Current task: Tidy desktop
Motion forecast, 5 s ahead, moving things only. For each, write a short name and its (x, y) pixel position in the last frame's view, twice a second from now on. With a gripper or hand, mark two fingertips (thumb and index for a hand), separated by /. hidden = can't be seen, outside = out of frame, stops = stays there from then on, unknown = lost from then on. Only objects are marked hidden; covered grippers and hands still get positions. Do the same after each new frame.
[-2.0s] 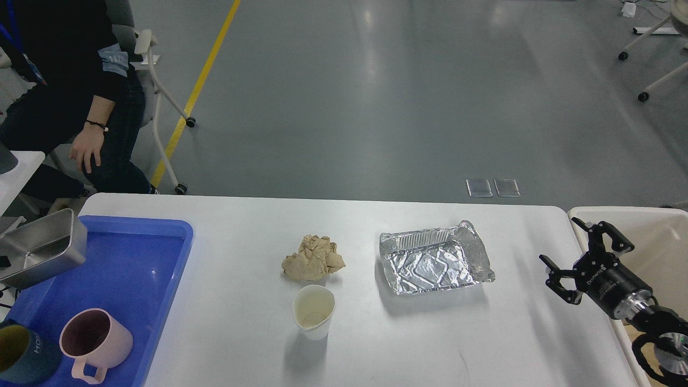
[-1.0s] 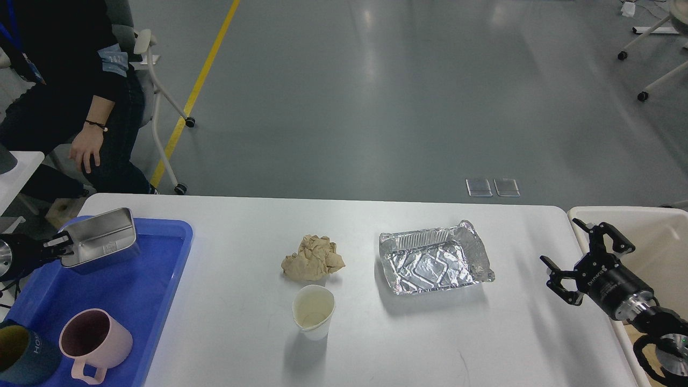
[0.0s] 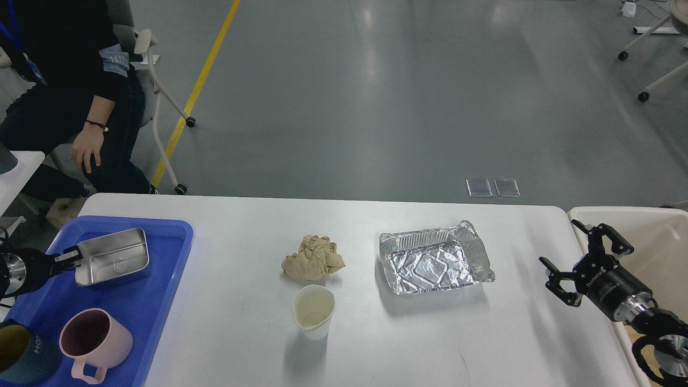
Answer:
robot's left gripper: (77, 259)/(69, 262) (84, 245)/(43, 265) (60, 145)/(18, 165) (102, 88)/(72, 108) (59, 40)/(84, 78) (150, 113)/(184, 139) (199, 135)/(236, 157) (177, 146)/(213, 171) (165, 143)/(202, 168) (178, 155)/(210, 183) (164, 156)/(195, 185)
robot's right gripper: (570, 218)/(541, 252) (571, 218)/(541, 252) (569, 213)/(539, 247) (569, 212)/(539, 246) (569, 211)/(539, 245) (568, 211)/(539, 245) (569, 208)/(539, 242) (566, 208)/(536, 242) (564, 210)/(534, 244) (565, 206)/(534, 240) (575, 193)/(538, 222)

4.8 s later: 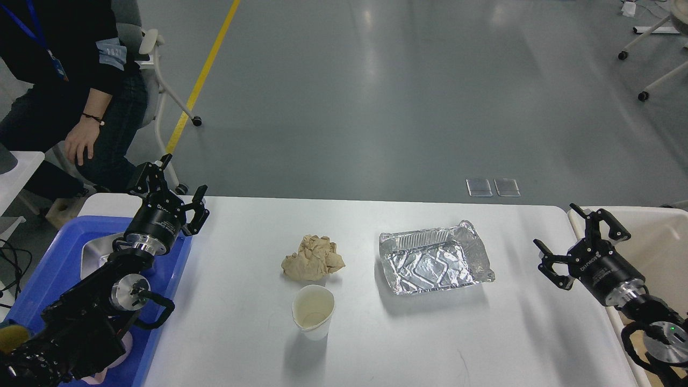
human hand on the right: (66, 151)/(70, 161) (68, 149)/(73, 162) (78, 139)/(83, 151) (89, 129)/(92, 140) (120, 115)/(122, 125) (153, 114)/(159, 124) stops
human hand on the left: outside outside outside outside (59, 116)/(53, 128) (123, 134)/(125, 145) (137, 134)/(142, 145) stops
robot's left gripper: (172, 156)/(203, 184) (148, 155)/(178, 184) (132, 162)/(162, 191) (122, 165)/(151, 196) (135, 175)/(160, 207) (137, 179)/(163, 210) (143, 184)/(167, 215) (147, 184)/(171, 216) (148, 187)/(172, 218) stops
robot's right gripper: (568, 201)/(535, 233) (591, 189)/(551, 218) outside outside (647, 204)/(677, 235) (549, 236)/(577, 258) (546, 260)/(580, 273) (584, 245)/(628, 246) (582, 250)/(626, 248) (543, 217)/(581, 222) (549, 206)/(591, 212)

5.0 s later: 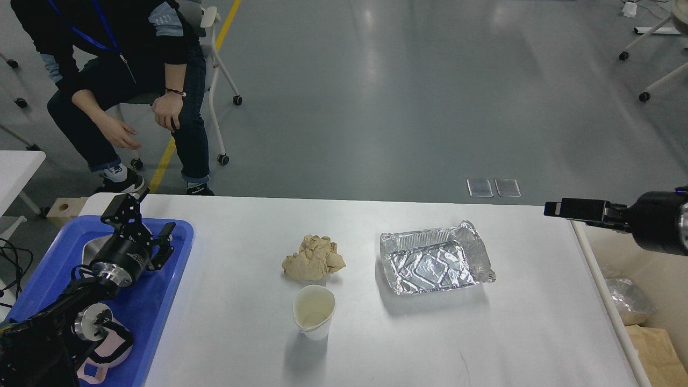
robot's left gripper: (148, 191)/(171, 222) (153, 191)/(177, 222) (154, 197)/(177, 228) (153, 198)/(176, 229) (157, 201)/(180, 231) (157, 200)/(180, 231) (159, 200)/(183, 231) (165, 201)/(188, 232) (165, 202)/(188, 232) (157, 213)/(180, 243) (131, 217)/(154, 248)
robot's right gripper: (550, 206)/(591, 212) (593, 211)/(646, 203) (595, 242)/(646, 227) (594, 213)/(643, 211) (548, 227)/(593, 215) (525, 172)/(568, 168) (543, 220)/(586, 216) (553, 226)/(596, 222) (566, 230)/(608, 236) (520, 244)/(559, 246) (477, 241)/(514, 238)

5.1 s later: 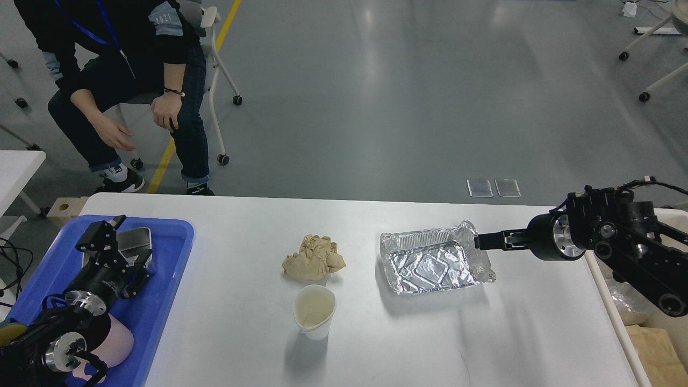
robot's left gripper: (125, 217)/(148, 248) (106, 224)/(130, 256) (103, 197)/(132, 228) (97, 169)/(130, 199) (107, 159)/(140, 189) (107, 162)/(140, 192) (106, 164)/(139, 194) (106, 168)/(139, 198) (108, 171)/(140, 201) (109, 173)/(141, 203) (112, 179)/(144, 208)
robot's right gripper: (473, 239)/(510, 237) (458, 235)/(495, 230) (447, 241)/(483, 235) (441, 241)/(476, 235) (440, 238)/(475, 233) (458, 243)/(494, 237) (451, 250)/(486, 241) (455, 249)/(490, 239) (451, 232)/(487, 232) (456, 242)/(491, 241) (472, 249)/(508, 242)

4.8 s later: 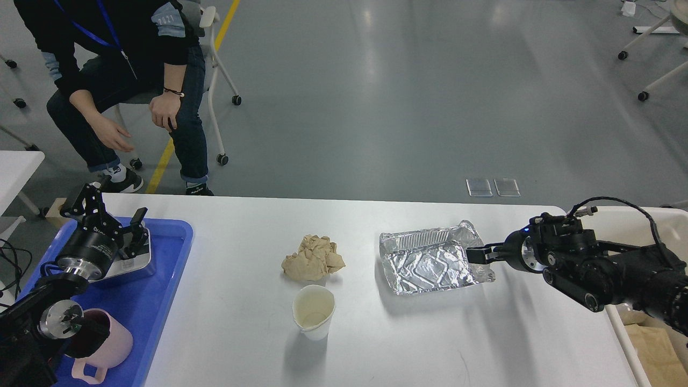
aluminium foil tray: (434, 259) (436, 259) (442, 257) (462, 240) (482, 236) (487, 241) (457, 244) (433, 247) (432, 249) (435, 248) (440, 243)
robot's left gripper: (111, 177)/(143, 207) (113, 184)/(145, 213) (112, 188)/(143, 217) (113, 189)/(144, 218) (118, 190)/(149, 220) (121, 190)/(150, 220) (120, 189)/(149, 218) (115, 187)/(144, 217) (96, 159)/(128, 190) (32, 144)/(68, 177) outside
robot's right gripper: (469, 250)/(505, 242) (474, 254)/(501, 247) (483, 256)/(483, 256) (492, 252)/(492, 252) (518, 247)/(518, 247) (534, 256)/(534, 256) (487, 258)/(487, 258) (469, 257)/(469, 257) (473, 255)/(473, 255) (484, 253)/(484, 253) (483, 249)/(483, 249)

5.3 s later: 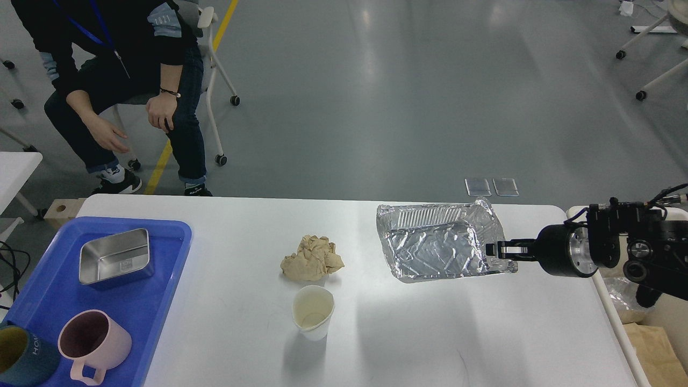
aluminium foil tray: (443, 240) (443, 237) (446, 235) (450, 233) (453, 232) (455, 233) (458, 231) (458, 231) (458, 232) (468, 230) (467, 224)
robot's left gripper: outside (59, 156)/(22, 166) (170, 158)/(132, 157) (193, 143)/(156, 139) (206, 183)/(170, 177) (186, 254)/(151, 250) (188, 244)/(152, 240) (175, 216)/(139, 225) (215, 204)/(178, 211) (269, 217)/(228, 213) (311, 253)/(270, 247)
robot's right gripper: (483, 246)/(483, 246) (483, 244)/(483, 244) (485, 241)/(485, 241) (489, 240)/(489, 240) (494, 239)/(494, 239) (493, 239)/(493, 239) (498, 239)/(498, 239) (498, 239)/(498, 239) (499, 239)/(499, 239) (508, 239)/(508, 239) (506, 234)/(506, 234)

